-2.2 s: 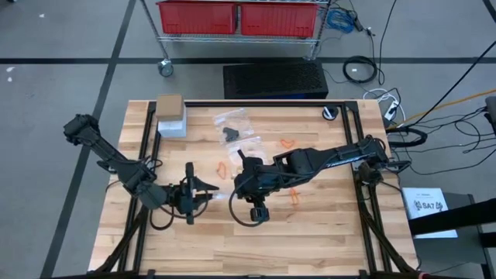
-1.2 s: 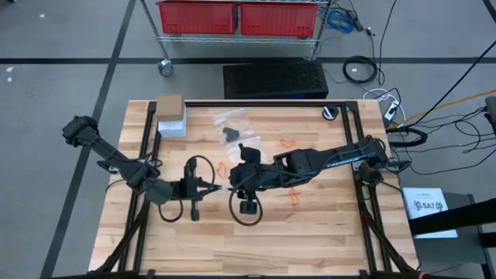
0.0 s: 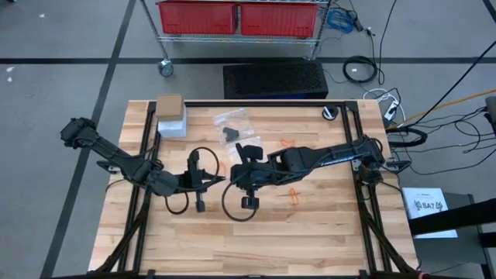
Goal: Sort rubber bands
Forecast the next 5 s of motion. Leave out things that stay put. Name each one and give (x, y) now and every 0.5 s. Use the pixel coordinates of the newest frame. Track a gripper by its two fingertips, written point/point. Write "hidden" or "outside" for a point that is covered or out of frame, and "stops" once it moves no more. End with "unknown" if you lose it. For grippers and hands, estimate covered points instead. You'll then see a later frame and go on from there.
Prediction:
robot's right gripper: (235, 180)/(236, 179) (252, 183)/(252, 183) (257, 191)/(257, 186) (245, 184)/(246, 180) (240, 177)/(240, 177) (235, 177)/(235, 177) (237, 175)/(237, 175) (239, 179)/(239, 179) (233, 172)/(233, 172) (232, 183)/(232, 183) (229, 187)/(229, 185)

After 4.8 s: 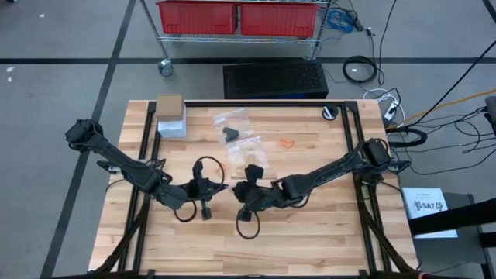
orange rubber band: (288, 143) (288, 143) (288, 143) (288, 143) (288, 143) (288, 143) (288, 143) hidden hidden hidden (277, 150)
robot's right gripper: (231, 188)/(231, 188) (229, 191)/(232, 182) (220, 188)/(221, 188) (227, 176)/(227, 176) (231, 192)/(231, 192) (230, 190)/(232, 182) (239, 189)/(242, 175) (273, 162)/(278, 150) (283, 149)/(287, 139) (286, 148)/(289, 141) (271, 154)/(271, 154)

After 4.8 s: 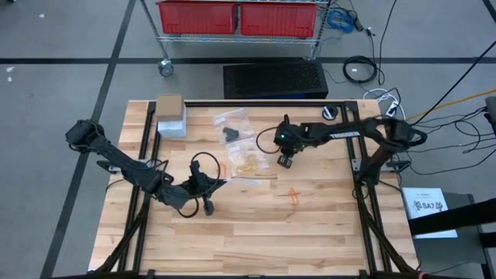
orange rubber band: (283, 146) (267, 156) (252, 167) (239, 175) (240, 173) (240, 173) (239, 174) (241, 174) stops
robot's right gripper: (281, 150)/(282, 150) (250, 164)/(250, 163) (240, 176)/(240, 176) (240, 182)/(240, 182) stops

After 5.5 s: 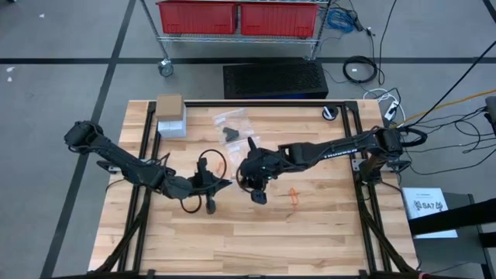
robot's right gripper: (240, 187)/(240, 186) (243, 190)/(243, 180) (257, 188)/(257, 178) (264, 189)/(265, 179) (259, 184)/(259, 183) (261, 182)/(262, 180) (289, 195)/(294, 185) (292, 203)/(301, 197) (293, 199)/(299, 195) (277, 194)/(277, 194) (257, 180)/(257, 180)

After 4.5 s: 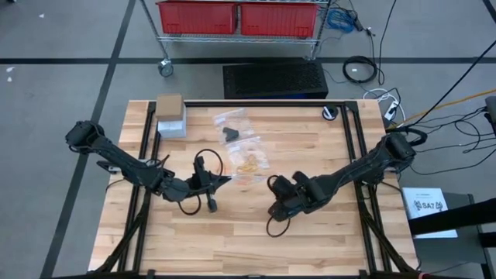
clear zip bag: (248, 178) (248, 178) (248, 178) (249, 178) (248, 177) (240, 174) (223, 164) (205, 153) (204, 153) (204, 153) (206, 160)
orange rubber band: (243, 180) (243, 180) (244, 180) (244, 180) (242, 179) (234, 177) (219, 168) (201, 157) (200, 157) (201, 159) (203, 165)
orange rubber band: hidden hidden hidden hidden (245, 179) (238, 177) (223, 167) (205, 157) (205, 157) (205, 158) (206, 164)
robot's left gripper: (231, 178)/(231, 178) (232, 179)/(232, 179) (232, 178)/(232, 178) (233, 180)/(233, 180) (232, 177)/(232, 177) (224, 173)/(224, 173) (197, 160)/(197, 160) (187, 152)/(187, 152) (186, 152)/(186, 152) (187, 154)/(187, 154) (190, 159)/(190, 159)
robot's right gripper: (277, 194)/(277, 194) (257, 180)/(257, 180) (249, 181)/(249, 181) (246, 178)/(246, 175) (246, 185)/(247, 173) (268, 191)/(269, 179) (242, 199)/(244, 188) (218, 181)/(224, 171) (219, 177)/(223, 172) (216, 180)/(216, 180) (221, 186)/(222, 182)

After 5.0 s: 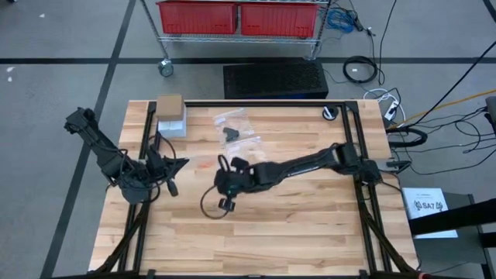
clear zip bag: (206, 160) (208, 162) (211, 168) (213, 174) (215, 174) (217, 172) (218, 170) (212, 182) (200, 198) (207, 192) (219, 182)
orange rubber band: (203, 165) (203, 164) (205, 170) (206, 177) (209, 176) (212, 170) (215, 165) hidden (195, 207) (201, 200) (212, 188)
orange rubber band: (206, 164) (206, 164) (207, 170) (209, 176) (211, 176) (214, 170) (216, 165) hidden (199, 207) (205, 199) (215, 185)
robot's left gripper: (190, 159)/(190, 159) (192, 162)/(192, 162) (194, 166)/(194, 166) (196, 171)/(196, 171) (198, 174)/(198, 174) (199, 176)/(199, 176) (203, 178)/(203, 178) stops
robot's right gripper: (221, 186)/(222, 182) (221, 188)/(226, 179) (223, 188)/(223, 188) (215, 196)/(215, 196) (220, 178)/(220, 178) (219, 177)/(219, 177) (215, 172)/(215, 172) (214, 176)/(214, 176) (209, 178)/(209, 178) (215, 186)/(215, 186) (220, 187)/(220, 187)

